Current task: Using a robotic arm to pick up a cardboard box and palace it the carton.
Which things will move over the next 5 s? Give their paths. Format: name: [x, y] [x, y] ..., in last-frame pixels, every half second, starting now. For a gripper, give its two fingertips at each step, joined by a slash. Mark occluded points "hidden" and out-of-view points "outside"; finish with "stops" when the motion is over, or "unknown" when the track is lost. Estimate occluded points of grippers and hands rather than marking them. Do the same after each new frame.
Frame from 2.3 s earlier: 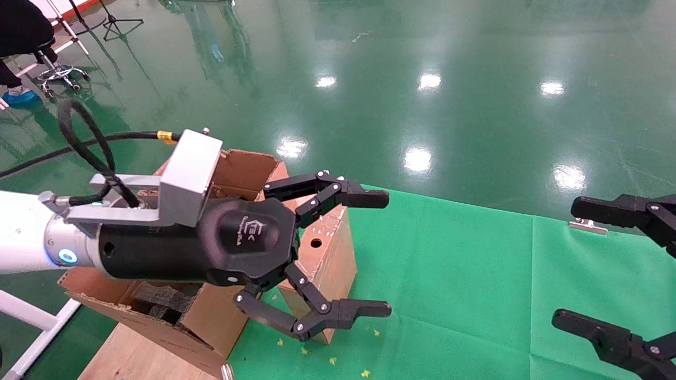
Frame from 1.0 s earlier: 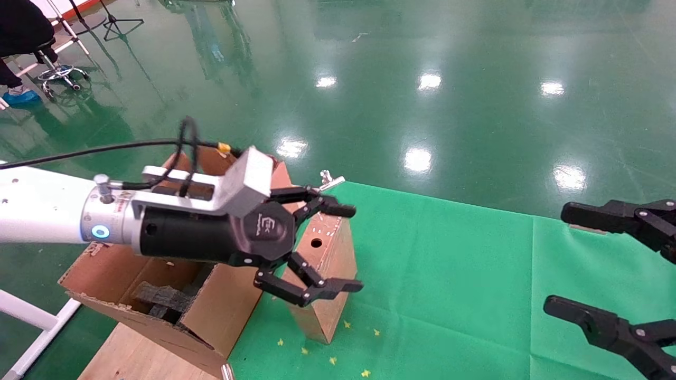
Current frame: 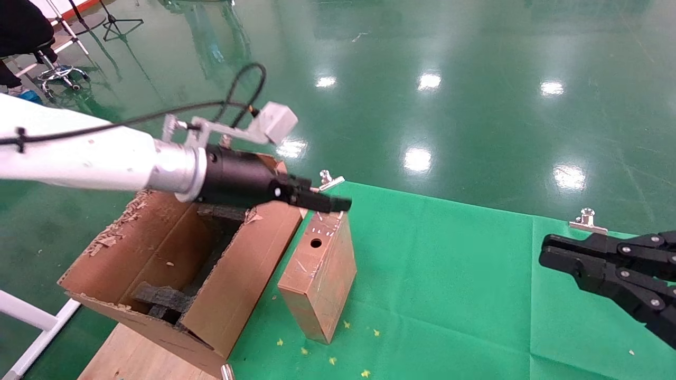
small brown cardboard box: [319, 272] [319, 272] [319, 272] [320, 272] [321, 272] [315, 247] [273, 152] [171, 183] [147, 211] [156, 224] [165, 237]
robot's left gripper: [344, 203]/[316, 179] [349, 242]/[321, 218] [345, 262]/[321, 232] [344, 264]/[320, 234] [344, 261]/[324, 236] [333, 215]/[322, 202] [250, 117]/[241, 109] [178, 161]/[170, 155] [155, 180]/[147, 176] [170, 205]/[163, 201] [176, 222]/[169, 219]
robot's right gripper: [647, 293]/[651, 270] [647, 284]/[648, 278] [647, 284]/[648, 278] [647, 288]/[649, 275] [652, 311]/[660, 258] [669, 340]/outside outside stops

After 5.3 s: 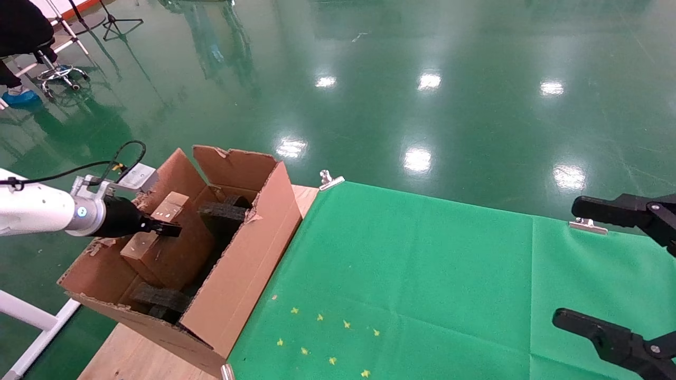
small brown cardboard box: [170, 245] [184, 261] [197, 278] stops
robot's left gripper: [177, 223]/[168, 218] [191, 190]/[173, 180] [197, 155]/[170, 140] [242, 165]/[216, 144] [297, 184]/[277, 154] [347, 219]/[333, 171] [381, 280]/[377, 200] [387, 314]/[389, 215] [386, 305]/[386, 211] stops

